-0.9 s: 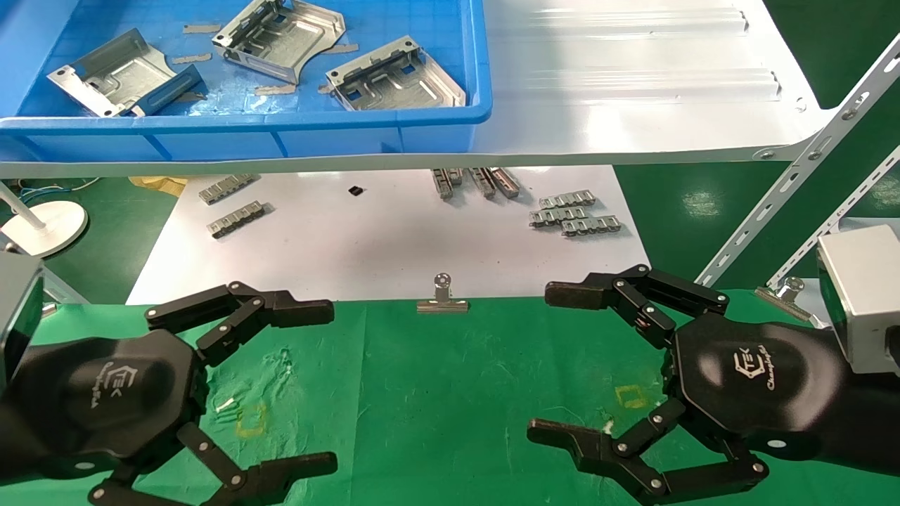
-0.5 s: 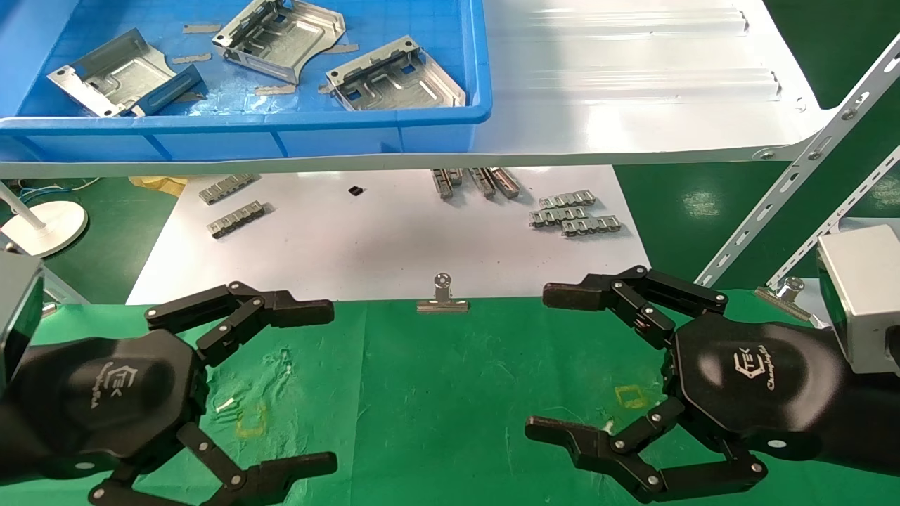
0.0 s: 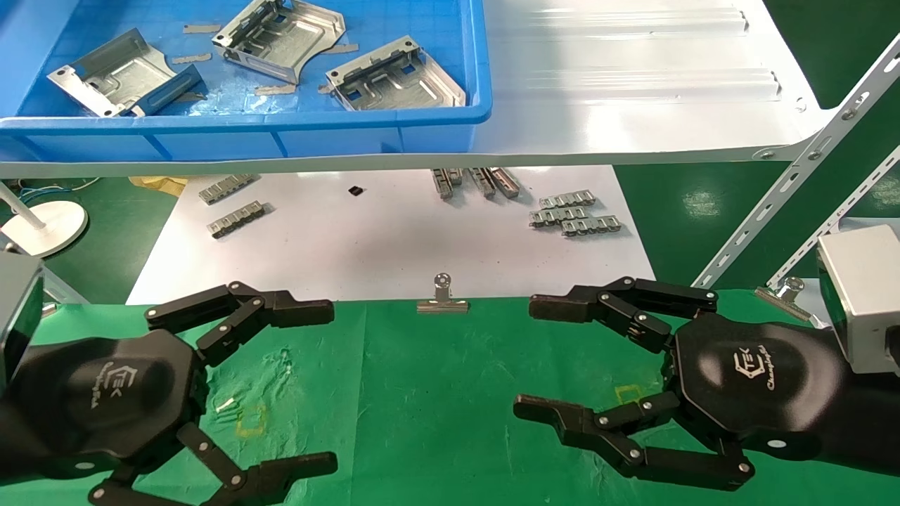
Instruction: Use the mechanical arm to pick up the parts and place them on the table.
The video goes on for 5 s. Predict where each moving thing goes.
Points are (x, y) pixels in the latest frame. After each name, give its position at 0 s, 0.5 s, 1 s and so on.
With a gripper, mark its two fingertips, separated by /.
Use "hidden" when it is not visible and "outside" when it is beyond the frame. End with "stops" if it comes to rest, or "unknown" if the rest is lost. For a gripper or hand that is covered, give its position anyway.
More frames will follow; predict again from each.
stamped metal bracket: (280, 37) (280, 37) (280, 37) (280, 37) (280, 38) (282, 41) (287, 46) (287, 49) (288, 52) (307, 50) (318, 92)
robot's left gripper: (332, 443)/(329, 319) (332, 443)/(329, 319) (332, 444)/(329, 319) (310, 300)/(291, 200) (290, 51)/outside (282, 16)/outside (294, 48)/(247, 15) (283, 42)/(247, 17) (270, 18)/(255, 8) outside (314, 19)/(309, 7)
robot's right gripper: (527, 411)/(534, 304) (516, 379)/(520, 327) (514, 357)/(515, 345) (514, 355)/(515, 348) (514, 355)/(515, 348) (514, 355)/(515, 348) (514, 358)/(515, 345) (516, 379)/(520, 327) (527, 413)/(534, 303) (537, 428)/(544, 294) (538, 430)/(545, 293)

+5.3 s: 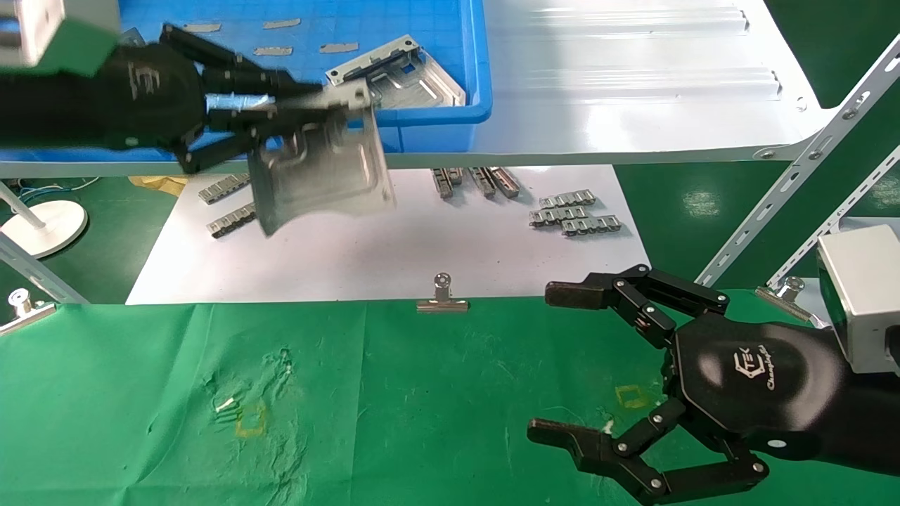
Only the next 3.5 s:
stamped metal bracket: (318, 156) (260, 308) (242, 385) (245, 393) stops
robot's left gripper: (309, 89)/(306, 76) (272, 267)/(272, 255) (256, 345)/(257, 335) (271, 355)/(273, 339) (282, 351)/(281, 313) (291, 362)/(288, 299) (315, 365)/(307, 289) (329, 374)/(319, 288)

